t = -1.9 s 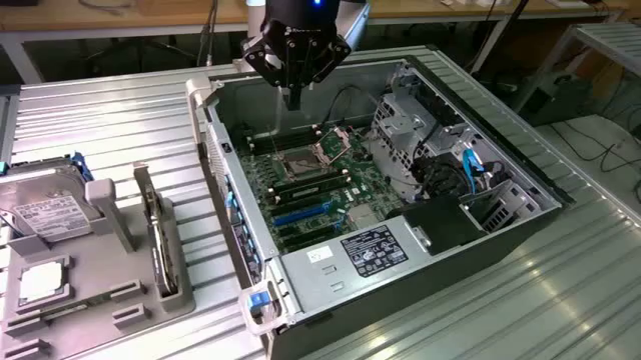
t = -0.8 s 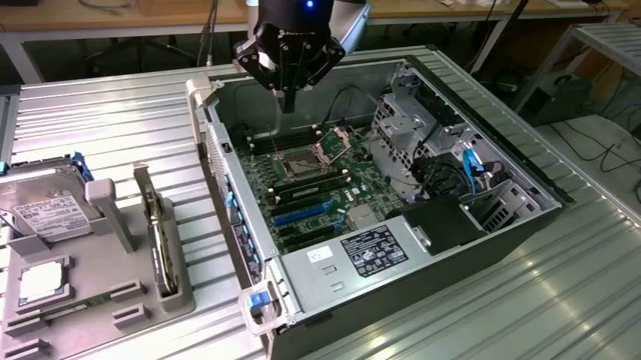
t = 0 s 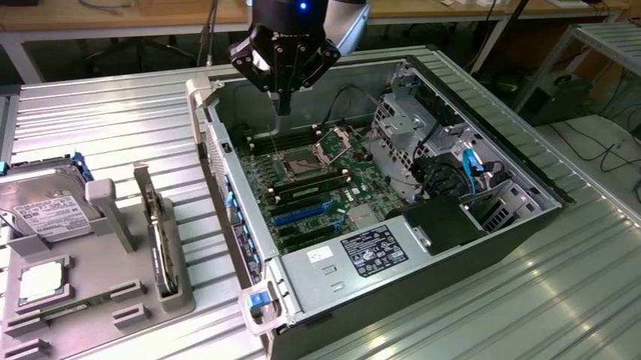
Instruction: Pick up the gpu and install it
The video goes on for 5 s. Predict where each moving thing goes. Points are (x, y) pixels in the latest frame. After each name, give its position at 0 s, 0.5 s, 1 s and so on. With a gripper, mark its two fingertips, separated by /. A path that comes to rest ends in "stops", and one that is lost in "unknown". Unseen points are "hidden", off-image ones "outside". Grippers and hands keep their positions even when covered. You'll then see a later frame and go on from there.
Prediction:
gripper: (282, 111)/(281, 111) (275, 114)/(275, 114) (271, 116)/(271, 116) (265, 119)/(265, 119) (258, 121)/(258, 121) (253, 122)/(252, 122) (252, 122)/(252, 123) (252, 123)/(251, 123) (250, 123)/(249, 123) (244, 124)/(244, 124) (241, 125)/(240, 125)

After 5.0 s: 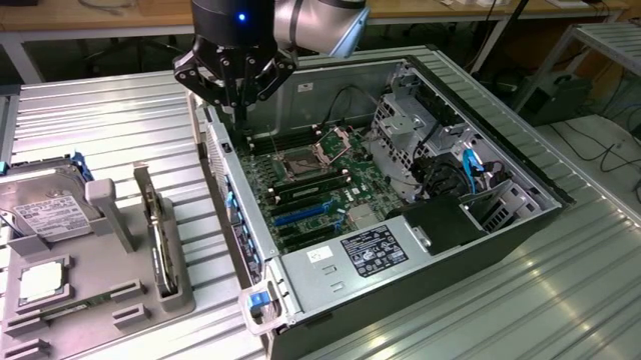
gripper: (241, 125)/(240, 125) (238, 125)/(238, 125) (235, 126)/(234, 126) (232, 126)/(232, 126) (229, 127)/(228, 127) (224, 128)/(224, 128) (217, 129)/(216, 129) (212, 130)/(212, 130) (208, 131)/(207, 131) (203, 132)/(203, 132) (198, 133)/(197, 133)

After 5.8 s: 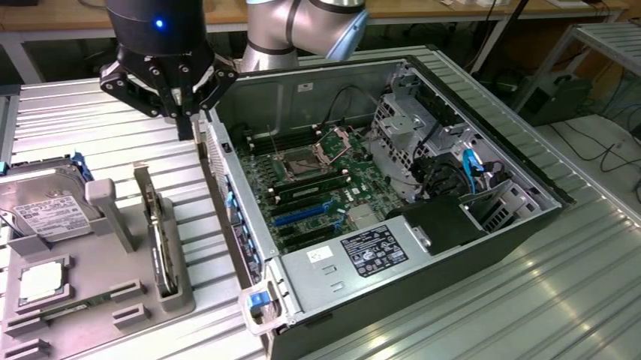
gripper: (187, 135)/(186, 135) (181, 137)/(180, 137) (176, 138)/(176, 138) (172, 139)/(171, 139) (168, 140)/(168, 140) (165, 140)/(165, 141) (161, 141)/(161, 141) (156, 142)/(155, 143) (150, 144)/(150, 144) (147, 145)/(146, 145) (144, 146)/(143, 146)

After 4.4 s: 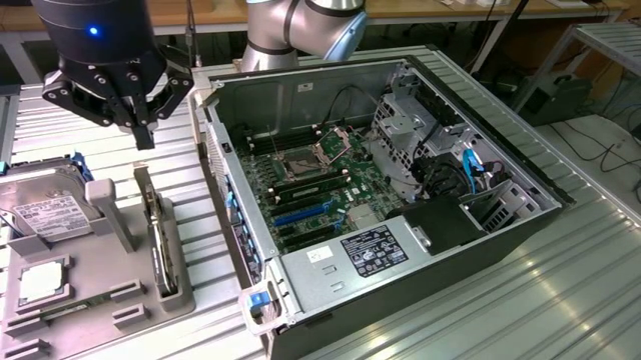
gripper: (147, 144)/(147, 145) (144, 145)/(144, 145) (143, 147)/(142, 147) (142, 148)/(141, 148) (139, 156)/(138, 156) (135, 163)/(134, 163) (134, 164)/(134, 164) (134, 164)/(134, 164) (134, 164)/(134, 164) (141, 162)/(127, 166) (151, 159)/(116, 168)

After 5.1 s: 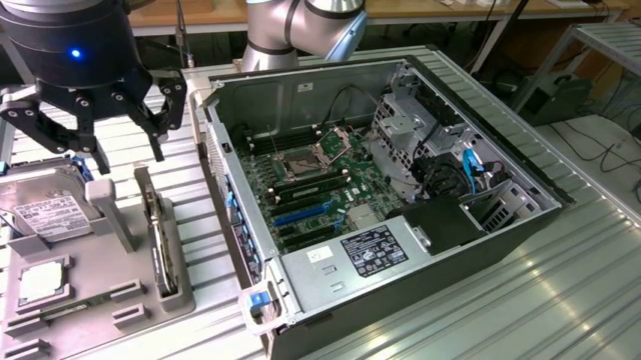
gripper: (154, 158)/(112, 168) (164, 160)/(101, 175) (165, 165)/(102, 180) (166, 171)/(104, 185) (167, 175)/(106, 189) (168, 179)/(109, 194) (168, 182)/(110, 198) (168, 184)/(110, 200) (169, 188)/(112, 204) (167, 191)/(110, 208) (167, 194)/(110, 210)

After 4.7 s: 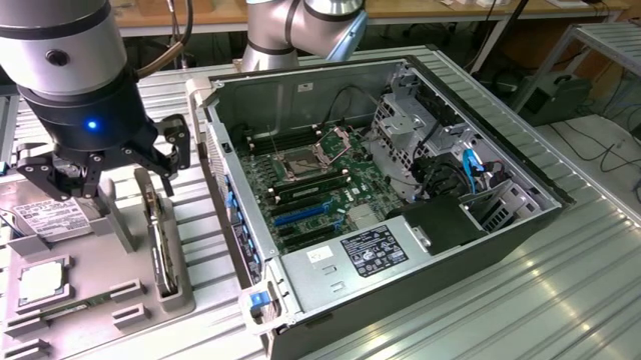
gripper: (167, 192)/(110, 209) (167, 196)/(111, 212) (169, 200)/(113, 216) (170, 204)/(115, 221) (171, 208)/(117, 225) (173, 214)/(119, 230) (174, 217)/(121, 234) (176, 222)/(124, 239) (177, 226)/(126, 243) (178, 230)/(128, 247) (180, 236)/(131, 252)

